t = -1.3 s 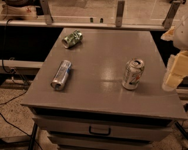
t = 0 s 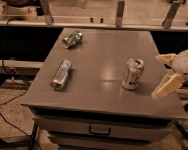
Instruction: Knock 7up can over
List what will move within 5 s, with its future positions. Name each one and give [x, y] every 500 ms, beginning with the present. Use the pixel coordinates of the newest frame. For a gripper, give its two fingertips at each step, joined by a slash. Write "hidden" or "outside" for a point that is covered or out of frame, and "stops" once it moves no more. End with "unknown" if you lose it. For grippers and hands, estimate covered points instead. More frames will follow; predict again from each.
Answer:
white 7up can: [133, 74] [133, 74] [133, 74] [133, 74] [133, 74] [131, 74] [127, 73] [125, 70] [123, 68] [127, 73] [128, 74]
robot gripper: [156, 57]/[153, 96] [153, 58]/[149, 96] [149, 59]/[144, 96] [141, 57]/[135, 96] [133, 56]/[128, 95] [123, 59]/[120, 88] [117, 61]/[115, 83] [116, 60]/[114, 80] [115, 61]/[113, 78] [119, 68]/[118, 85] [121, 67]/[122, 91]

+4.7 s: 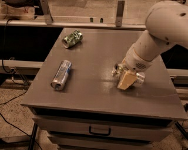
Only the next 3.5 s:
white 7up can: [128, 75] [128, 74] [127, 74] [131, 73] [134, 72] [132, 74] [131, 77] [131, 77]
robot gripper: [120, 70]/[120, 87] [122, 65]/[124, 93] [124, 59]/[128, 98] [129, 61]/[131, 100] [134, 62]/[135, 101] [135, 64]/[137, 102] [143, 65]/[145, 101] [161, 64]/[160, 100]

